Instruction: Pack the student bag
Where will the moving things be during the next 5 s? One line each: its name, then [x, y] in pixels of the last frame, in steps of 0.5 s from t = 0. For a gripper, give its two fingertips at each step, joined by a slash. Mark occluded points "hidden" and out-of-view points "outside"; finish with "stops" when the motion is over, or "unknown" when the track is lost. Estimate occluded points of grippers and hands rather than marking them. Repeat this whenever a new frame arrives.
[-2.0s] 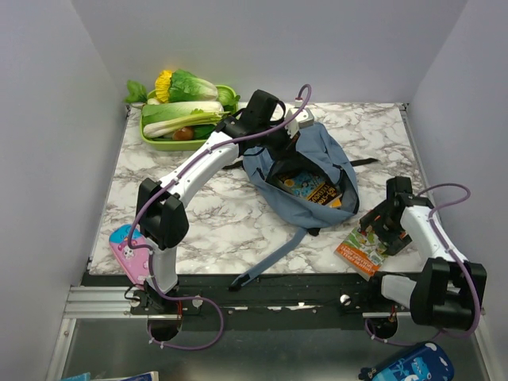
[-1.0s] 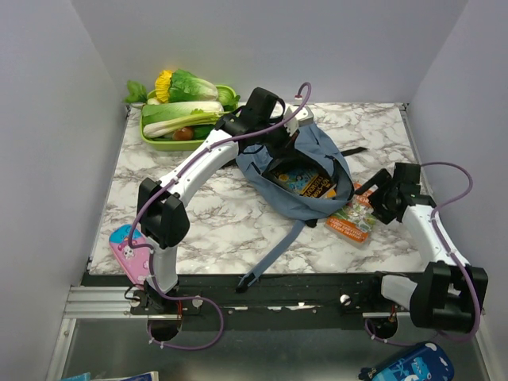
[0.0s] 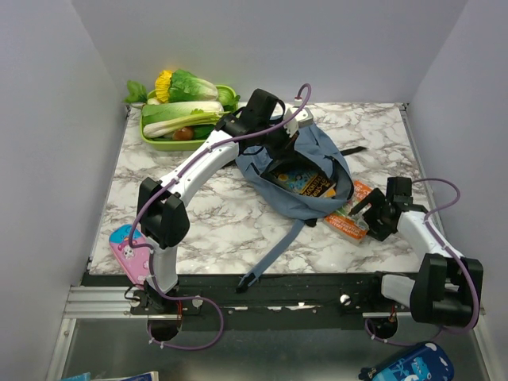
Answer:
orange paperback book: [352, 211] [351, 208] [349, 204] [348, 202] [348, 198] [360, 166] [348, 183] [327, 191] [308, 185] [303, 178] [297, 177]
robot's left gripper: [295, 157]/[295, 157] [295, 158]/[295, 158] [296, 159]/[296, 159] [296, 159]/[296, 159] [295, 159]/[295, 159] [296, 160]/[296, 160] [299, 162]/[299, 162] [299, 146]/[299, 146] [303, 153]/[303, 153] [299, 160]/[299, 161] [217, 150]/[232, 170]
robot's right gripper: [351, 213]/[366, 232] [350, 207]/[364, 224] [349, 199]/[363, 216] [346, 214]/[354, 224] [350, 210]/[350, 210] [361, 184]/[361, 184] [350, 196]/[350, 196] [333, 203]/[333, 203] [312, 192]/[312, 192] [308, 179]/[309, 179] [299, 181]/[315, 192]

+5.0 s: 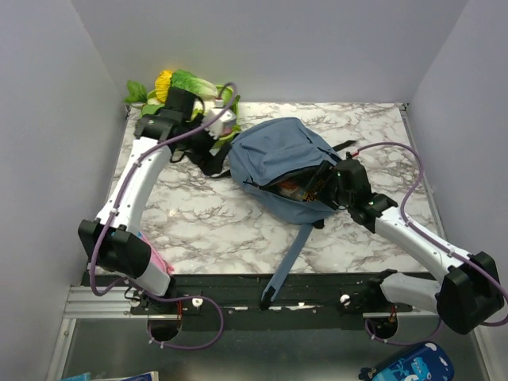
pink pencil case: [141, 256] [142, 256] [143, 253] [145, 252] [164, 241] [171, 241] [176, 240] [195, 237] [210, 237] [226, 237] [228, 236]
robot's left gripper: [206, 151]/[222, 170] [124, 219]/[151, 228] [98, 260]/[122, 265] [101, 268]/[123, 273] [129, 226]/[146, 236] [159, 188]/[174, 202] [143, 235]/[148, 252] [167, 228]/[169, 246] [210, 211]/[212, 229] [196, 212]/[201, 230] [204, 221]/[207, 239]
robot's right gripper: [299, 183]/[316, 195] [308, 206]/[332, 211] [300, 201]/[326, 201] [297, 199]/[323, 200] [291, 204]/[317, 205] [234, 230]/[259, 220] [235, 228]/[260, 217] [250, 228]/[273, 221] [231, 227]/[249, 221] [240, 243]/[259, 238] [223, 234]/[240, 233]

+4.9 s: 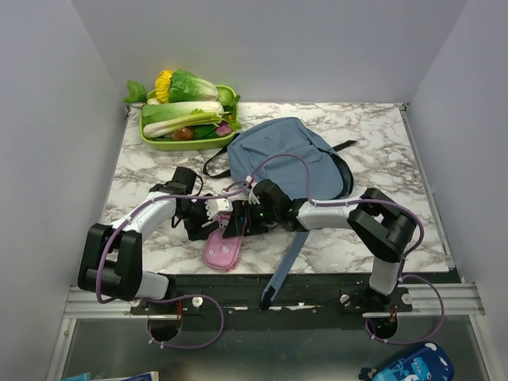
pink pencil case: [227, 236] [232, 235] [236, 234] [233, 229] [246, 229] [245, 231] [244, 232] [244, 230] [253, 227] [297, 212] [358, 200]
robot's left gripper: [204, 220]/[207, 238] [207, 221]/[211, 239] [212, 221]/[220, 236] [216, 211]/[226, 226] [226, 206]/[235, 221] [236, 205]/[244, 221] [219, 224]/[224, 238] [221, 220]/[225, 230] [234, 223]/[239, 233] [244, 167]/[254, 188] [290, 187]/[293, 212]
robot's right gripper: [225, 237]/[242, 235] [221, 230]/[237, 230] [229, 226]/[241, 226] [227, 228]/[238, 224] [237, 230]/[255, 224] [243, 233]/[262, 227] [244, 237]/[263, 232] [237, 231]/[251, 229] [242, 224]/[249, 224] [272, 204]/[278, 203] [355, 193]/[364, 196]

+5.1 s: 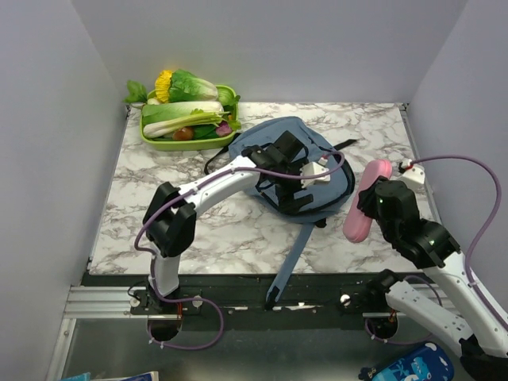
blue backpack: [291, 169] [291, 169] [291, 168] [290, 168] [290, 171] [289, 174] [289, 175] [289, 173] [290, 176] [278, 178] [275, 180]
orange paperback book: hidden hidden hidden hidden hidden hidden hidden [298, 178] [298, 182] [291, 186] [290, 186]
dark book with yellow lettering: hidden hidden hidden hidden hidden hidden hidden [308, 187] [308, 190] hidden [294, 199]
pink pencil case: [367, 201] [372, 200] [371, 201] [366, 202] [359, 204] [353, 206] [348, 207] [343, 201] [338, 164] [301, 188] [274, 199]
robot's left gripper: [294, 186]/[296, 210] [306, 194]/[304, 218] [305, 198]/[303, 223] [305, 190]/[305, 190] [301, 176]/[301, 176] [301, 191]/[301, 196] [307, 183]/[307, 183] [295, 138]/[295, 138] [297, 158]/[297, 158] [291, 155]/[291, 155] [288, 148]/[288, 148]
robot's right gripper: [362, 192]/[371, 196] [372, 192]/[382, 196] [367, 192]/[376, 196] [363, 193]/[372, 196] [349, 192]/[357, 195] [345, 197]/[354, 200] [344, 200]/[352, 203] [340, 193]/[348, 197] [334, 154]/[341, 158] [290, 184]/[298, 183] [265, 194]/[273, 191]

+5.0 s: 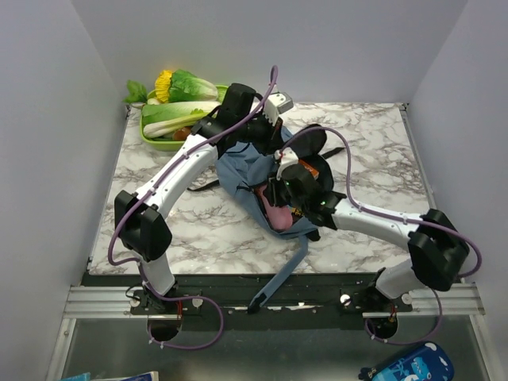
blue backpack: [275, 180] [275, 179] [277, 179] [277, 179] [277, 179] [277, 179] [277, 179] [277, 179] [281, 178] [287, 177] [290, 176]
pink pencil case: [272, 200] [277, 199] [283, 199] [284, 199] [284, 199] [284, 199] [284, 199] [284, 199] [285, 199] hidden hidden
robot's left gripper: [287, 148]/[287, 148] [288, 147]/[288, 147] [289, 163]/[290, 163] [281, 172]/[283, 194] [200, 151]/[215, 161] [197, 157]/[212, 166] [195, 162]/[212, 168] [201, 167]/[218, 173] [231, 174]/[247, 181] [238, 170]/[255, 178] [252, 175]/[252, 175]
robot's right gripper: [264, 194]/[271, 191] [275, 178]/[294, 176] [309, 202]/[317, 201] [329, 186]/[345, 185] [250, 199]/[262, 179] [230, 206]/[233, 185] [225, 193]/[227, 183] [228, 184]/[228, 184] [238, 188]/[238, 188] [243, 190]/[243, 190] [254, 196]/[254, 196]

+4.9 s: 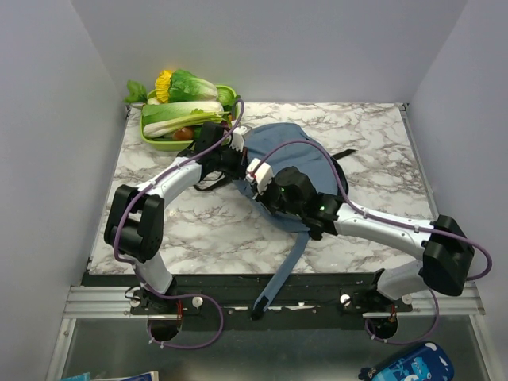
blue backpack: [291, 176] [286, 177] [281, 177] [280, 180] [279, 183] [279, 183] [279, 183] [279, 183] [272, 186] [267, 188] [267, 188]
pink pencil case: hidden hidden [282, 197] hidden hidden hidden hidden hidden hidden [287, 208] [290, 208]
robot's left gripper: [252, 175]/[252, 175] [249, 170]/[249, 170] [237, 167]/[237, 167] [240, 174]/[244, 177] [239, 187]/[249, 207] [246, 193]/[240, 220] [252, 196]/[246, 220] [256, 207]/[256, 207] [255, 215]/[255, 215] [255, 219]/[255, 219] [254, 220]/[254, 220]
robot's right gripper: [252, 195]/[252, 195] [278, 203]/[278, 203] [299, 207]/[299, 207] [279, 212]/[290, 202] [276, 212]/[286, 203] [274, 220]/[287, 210] [281, 224]/[294, 212] [283, 220]/[288, 215] [290, 199]/[290, 199] [290, 199]/[290, 199] [280, 200]/[294, 185]

